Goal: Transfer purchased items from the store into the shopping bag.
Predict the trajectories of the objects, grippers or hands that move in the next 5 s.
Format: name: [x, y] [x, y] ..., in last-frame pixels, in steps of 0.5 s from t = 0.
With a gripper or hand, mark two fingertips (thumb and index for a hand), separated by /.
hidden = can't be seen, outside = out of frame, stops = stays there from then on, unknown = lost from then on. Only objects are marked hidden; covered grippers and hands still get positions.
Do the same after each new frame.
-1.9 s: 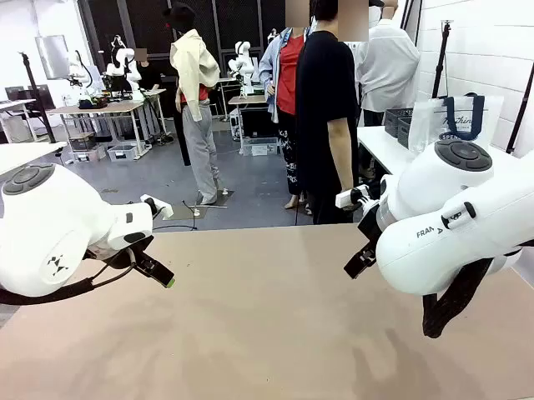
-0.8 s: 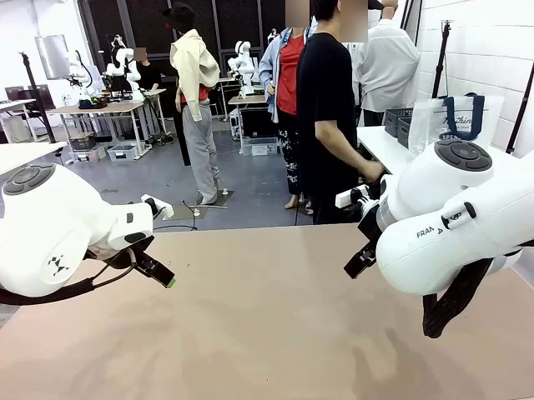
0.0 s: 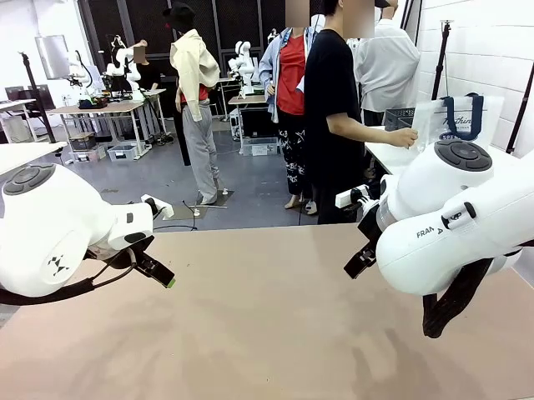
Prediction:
translucent shopping bag with navy handles: [455, 129] [449, 124] [424, 102] [396, 103] [354, 141] [312, 180] [279, 221] [278, 242] stops
hand on the left: [416, 132]/[416, 138] [401, 118]/[402, 124] [376, 108]/[377, 118] [354, 112]/[357, 121] [324, 137]/[325, 148] [295, 162]/[293, 176] [272, 192]/[267, 207] [262, 208]/[258, 224] [257, 202]/[249, 214] [252, 214]/[247, 224] [253, 220]/[249, 229]
hand on the right: outside [398, 135]/[396, 147] [393, 138]/[398, 148] [382, 144]/[385, 152] [357, 169]/[360, 182] [333, 195]/[336, 211] [315, 223]/[315, 242] [312, 242]/[313, 258] [323, 223]/[325, 239] outside [354, 215]/[364, 223]
robot's left gripper: [171, 285]/[145, 269] [171, 285]/[145, 269] [171, 285]/[145, 269] [171, 285]/[145, 269] [171, 285]/[145, 269] [171, 285]/[145, 269] [171, 285]/[145, 269] [171, 285]/[145, 269] [176, 287]/[150, 271] [199, 268]/[169, 259] [227, 219]/[196, 213]
robot's right gripper: [378, 256]/[350, 276] [378, 256]/[350, 276] [378, 256]/[350, 276] [378, 256]/[350, 276] [378, 256]/[350, 276] [378, 256]/[350, 276] [378, 256]/[350, 276] [378, 256]/[350, 276] [376, 261]/[348, 281] [376, 247]/[341, 261] [373, 189]/[333, 196]

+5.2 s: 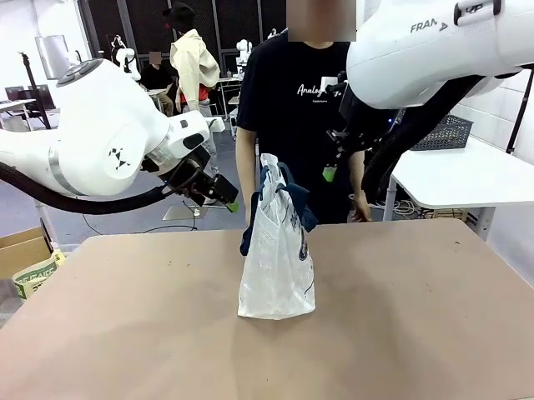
hand on the left: [255, 221]/[251, 230] [261, 216]/[258, 226] [270, 210]/[265, 221] [326, 217]/[321, 224] [362, 198]/[355, 207] [370, 211]/[360, 216] [373, 215]/[360, 218] [413, 133]/[406, 150] [412, 129]/[411, 148] [412, 124]/[416, 146] [407, 121]/[411, 146]
hand on the right: [354, 215]/[364, 223] outside outside outside outside [407, 118]/[405, 138] [411, 122]/[406, 143] [404, 119]/[404, 136] [401, 117]/[403, 132] [398, 116]/[403, 129] [395, 114]/[402, 126]
robot's left gripper: [235, 210]/[204, 204] [239, 211]/[208, 206] [254, 179]/[220, 183] [267, 182]/[234, 187] [272, 174]/[239, 183] [271, 178]/[238, 187] [266, 183]/[234, 192] [263, 196]/[231, 205] [263, 199]/[234, 208] [256, 202]/[241, 206] [233, 206]/[232, 207]
robot's right gripper: [367, 171]/[328, 179] [362, 170]/[323, 176] [334, 155]/[295, 155] [320, 164]/[282, 162] [313, 168]/[277, 164] [310, 174]/[274, 170] [311, 184]/[275, 180] [310, 193]/[274, 189] [307, 195]/[274, 192] [299, 197]/[285, 195] [312, 201]/[312, 201]

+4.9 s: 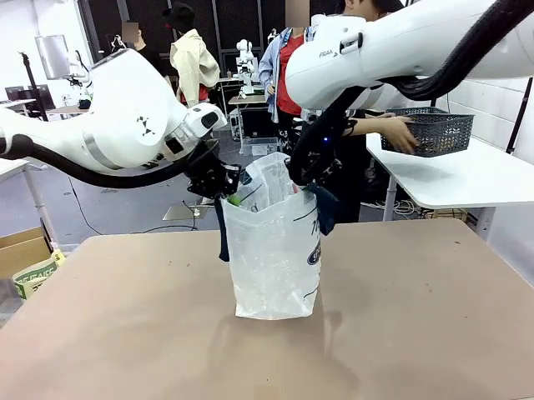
translucent shopping bag with navy handles: [273, 238] [276, 239] [284, 242] stops
dark gray plastic basket: [427, 135] [421, 156] [405, 187] [410, 222] [425, 249] [432, 260] stops
brown spiral notebook: hidden hidden [395, 195] [395, 224] [407, 249] [409, 246] [405, 225] [399, 192] [389, 178] [394, 174] [401, 173]
hand on the left: [411, 120]/[420, 145] [385, 131]/[381, 154] [356, 154]/[355, 171] [364, 180]/[363, 198] [370, 218]/[365, 238] [374, 222]/[368, 241] [377, 203]/[373, 221] [375, 170]/[375, 188] [371, 163]/[372, 179] [374, 162]/[374, 178] [378, 166]/[380, 181]
hand on the right: [395, 114]/[402, 126] outside [390, 154]/[392, 165] [387, 178]/[395, 188] [388, 195]/[398, 209] [403, 198]/[414, 213] [427, 191]/[439, 205] [439, 212]/[452, 235] [410, 271]/[432, 286] [423, 280]/[439, 291] outside
robot's left gripper: [239, 205]/[237, 205] [209, 214]/[208, 214] [205, 217]/[205, 217] [212, 217]/[212, 217] stops
robot's right gripper: [307, 201]/[306, 201] [338, 199]/[337, 199] [356, 201]/[356, 201] [353, 204]/[352, 204] stops

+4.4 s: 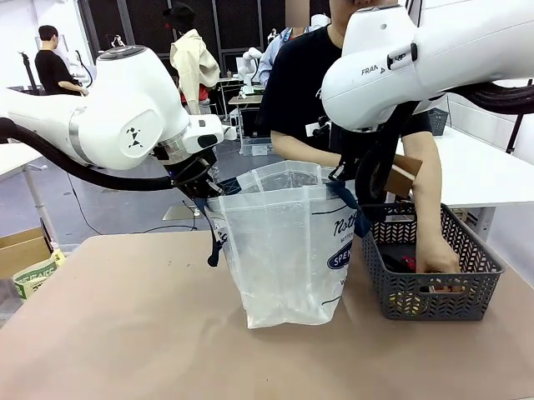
brown spiral notebook: [392, 174] [400, 173] [407, 172] [415, 171] hidden [274, 96] [281, 132] [279, 181] [278, 241] [278, 267] [278, 267]
white marker with black cap: [442, 289] hidden hidden hidden hidden [255, 95] [253, 129] [258, 153] [268, 206] hidden hidden
tan tape roll: [443, 291] hidden hidden hidden [428, 175] [408, 157] [404, 159] [406, 161] [403, 156] hidden [245, 140]
hand on the left: [373, 162]/[373, 177] [377, 165]/[379, 181] [382, 169]/[384, 184] [386, 173]/[390, 187] [355, 152]/[358, 162] [260, 93]/[270, 112] [259, 115]/[264, 127] [270, 138]/[259, 158] [274, 192]/[261, 207] [275, 197]/[264, 212] [248, 138]/[250, 165]
hand on the right: [423, 280]/[439, 291] outside outside outside [414, 175]/[439, 181] [400, 166]/[420, 164] [398, 168]/[416, 167] [400, 168]/[421, 168] [398, 163]/[416, 161] outside [255, 136]/[255, 152]

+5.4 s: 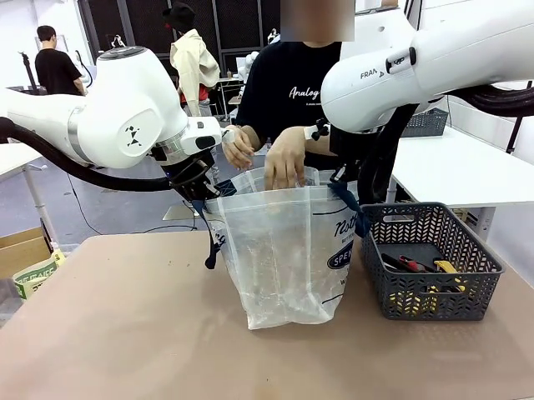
red and black screwdriver: [416, 266] [416, 266] [418, 267] [420, 267] hidden hidden hidden [300, 131] [293, 157] [297, 259] [303, 315]
black stapler: [396, 266] [396, 266] [396, 266] [397, 266] [397, 266] [398, 267] hidden [257, 122] [258, 148] [267, 251] [272, 308]
yellow utility knife: [432, 297] [432, 297] [433, 297] [432, 295] [427, 292] [424, 290] hidden [264, 144] [259, 169] hidden hidden
hand on the left: [253, 151]/[249, 164] [321, 171]/[316, 182] [372, 229]/[368, 242] [406, 265]/[401, 279] [415, 268]/[405, 281] [414, 256]/[402, 268] [372, 185]/[370, 195] [298, 127]/[304, 146] [266, 135]/[260, 166] [273, 153]/[260, 179] [318, 187]/[305, 204]
hand on the right: [270, 191]/[281, 204] outside outside [419, 261]/[438, 273] outside outside outside [298, 118]/[293, 138] [291, 138]/[286, 159] [277, 137]/[280, 170] [319, 166]/[330, 199]

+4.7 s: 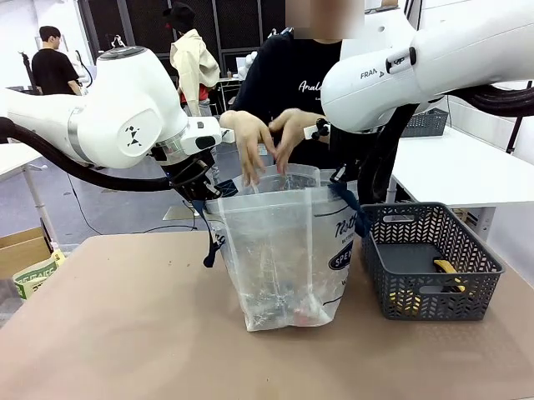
yellow tape measure: [405, 302] [405, 302] [405, 302] [405, 302] [413, 288] hidden hidden [255, 139] [252, 200] [251, 272] [255, 302]
yellow and black pliers: [448, 275] [448, 275] [448, 275] [448, 275] [441, 259] [429, 203] [393, 154] [286, 146] [281, 176] [289, 242] [292, 294]
hand on the left: [275, 153]/[263, 173] [348, 209]/[334, 224] [421, 264]/[405, 274] [421, 284]/[409, 298] [419, 280]/[408, 292] [389, 211]/[384, 224] [344, 148]/[345, 164] [264, 126]/[258, 154] [266, 176]/[238, 196] [267, 181]/[247, 196] [273, 150]/[268, 171]
hand on the right: [270, 127]/[279, 168] [351, 192]/[364, 220] [432, 258]/[449, 272] [431, 273]/[451, 288] [428, 253]/[451, 267] [416, 204]/[437, 209] [382, 158]/[397, 160] [283, 140]/[280, 159] [279, 171]/[280, 190] [278, 174]/[284, 195] [294, 141]/[295, 174]

